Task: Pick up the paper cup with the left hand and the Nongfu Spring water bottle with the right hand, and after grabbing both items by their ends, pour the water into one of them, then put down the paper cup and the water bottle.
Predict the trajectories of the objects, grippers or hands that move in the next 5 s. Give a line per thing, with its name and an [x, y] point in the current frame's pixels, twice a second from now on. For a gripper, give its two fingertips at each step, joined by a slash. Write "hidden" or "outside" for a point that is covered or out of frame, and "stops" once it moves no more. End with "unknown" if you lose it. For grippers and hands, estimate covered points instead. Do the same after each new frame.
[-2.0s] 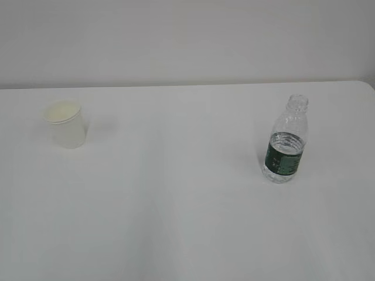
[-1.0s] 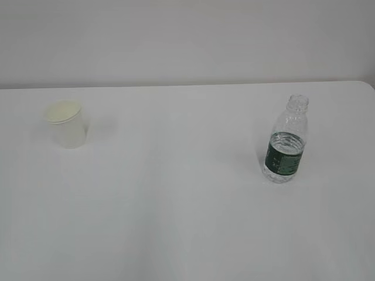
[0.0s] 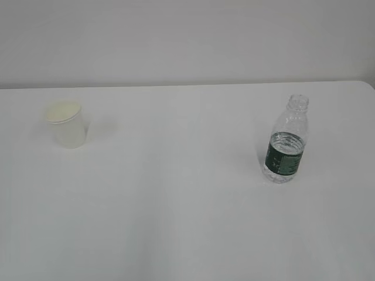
robot's left gripper: outside outside outside outside outside outside outside outside outside outside/[12, 126] outside/[7, 139]
robot's right gripper: outside outside outside outside outside outside outside [374, 96]/outside [351, 100]/outside [343, 116]/outside [340, 135]/outside

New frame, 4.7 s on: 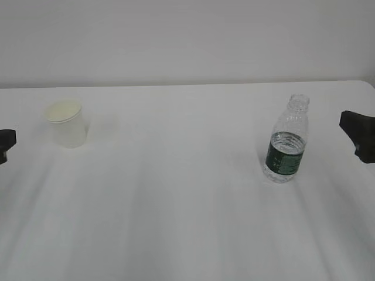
robot's left gripper: outside/[11, 133] outside/[15, 149] outside/[9, 165] outside/[19, 163] [7, 193]/[44, 200] [11, 189]/[42, 195] [11, 189]/[42, 195] [15, 179]/[45, 184] stops
robot's right gripper: [344, 120]/outside [337, 154]/[374, 147] [328, 185]/[363, 176] [305, 224]/[336, 215] [304, 217]/[335, 209] [299, 193]/[330, 182] [296, 186]/[326, 172] [291, 191]/[320, 180] [283, 181]/[311, 171] [277, 166]/[304, 156] [272, 160]/[298, 150]

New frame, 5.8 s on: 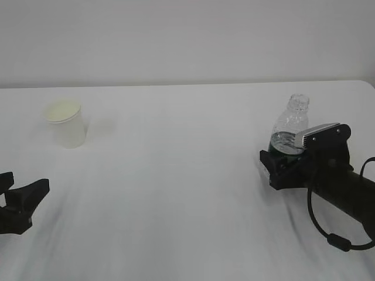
clear water bottle with green label: [287, 141] [286, 139] [285, 137] [285, 132] [287, 124] [288, 116] stops
robot's left gripper: [16, 179]/[44, 184] [16, 179]/[44, 184] [16, 179]/[44, 184] [16, 176]/[45, 181] [22, 170]/[52, 173] [34, 160]/[67, 163] [43, 150]/[73, 152] [50, 143]/[78, 145] [46, 130]/[73, 132] [53, 134]/[78, 136] [58, 127]/[83, 130]
robot's right gripper: [263, 156]/[288, 147] [260, 154]/[280, 146] [259, 154]/[278, 147] [264, 137]/[284, 128] [265, 132]/[285, 122] [264, 132]/[284, 122] stops

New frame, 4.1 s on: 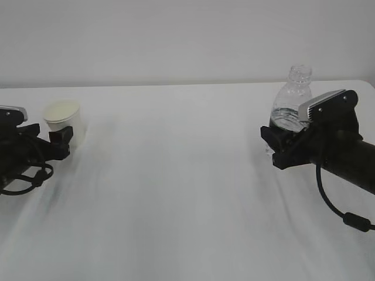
white paper cup: [66, 124] [66, 124] [65, 124] [67, 118] [68, 113] [76, 112] [94, 123] [116, 141] [140, 155] [165, 170] [186, 179]
clear water bottle with green label: [288, 117] [287, 117] [286, 118] [286, 118] [286, 118] [286, 118] [286, 118] [284, 120] [281, 123] [277, 126] [273, 129]
robot's left gripper: [43, 128]/[70, 131] [55, 134]/[80, 136] [60, 127]/[84, 129] [61, 122]/[84, 124] [68, 120]/[88, 124] [77, 110]/[96, 116] [101, 124]/[116, 133] [118, 144]/[129, 157] [142, 157]/[150, 174] [171, 170]/[178, 190] [194, 180]/[202, 203]
robot's right gripper: [263, 132]/[283, 122] [262, 133]/[282, 123] [262, 134]/[281, 123] [262, 134]/[281, 123] [262, 134]/[281, 124] [262, 134]/[281, 124] [262, 134]/[281, 124] [260, 136]/[279, 125] [254, 141]/[272, 128] [253, 143]/[270, 130] [249, 147]/[266, 132]

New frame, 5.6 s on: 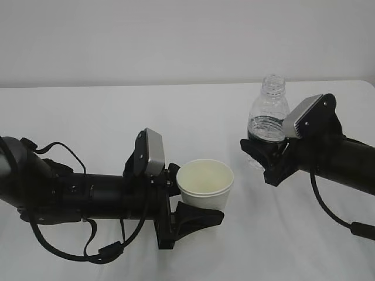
white paper cup: [204, 190] [206, 189] [206, 189] [205, 185] [204, 177] [204, 177] [205, 182] [206, 183] [211, 188] [215, 188] [214, 184]
clear water bottle with green label: [267, 126] [258, 117] [253, 114] [250, 117] [248, 118] [247, 119] [247, 121] [247, 122] [247, 120] stops
robot's left gripper: [211, 191]/[220, 216] [213, 188]/[221, 213] [213, 190]/[222, 216] [212, 185]/[221, 209] [209, 174]/[219, 198] [209, 174]/[219, 198] [211, 179]/[220, 204] [212, 181]/[220, 206] [217, 187]/[225, 214] [221, 186]/[230, 213] [219, 180]/[229, 206]
robot's right gripper: [244, 144]/[259, 129] [234, 134]/[249, 118] [235, 133]/[248, 113] [234, 136]/[244, 114] [234, 136]/[244, 113] [236, 136]/[244, 112] [237, 136]/[243, 111] [238, 133]/[243, 107] [237, 128]/[241, 102] [238, 125]/[241, 99] [238, 119]/[241, 94]

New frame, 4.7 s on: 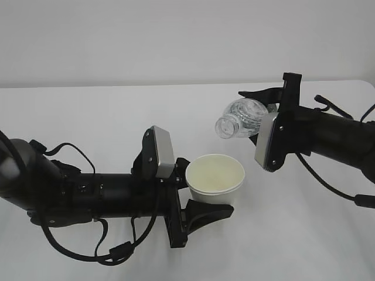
robot's right gripper: [238, 122]/[242, 96] [238, 118]/[241, 93] [238, 118]/[240, 93] [239, 117]/[240, 93] [238, 113]/[239, 89] stops

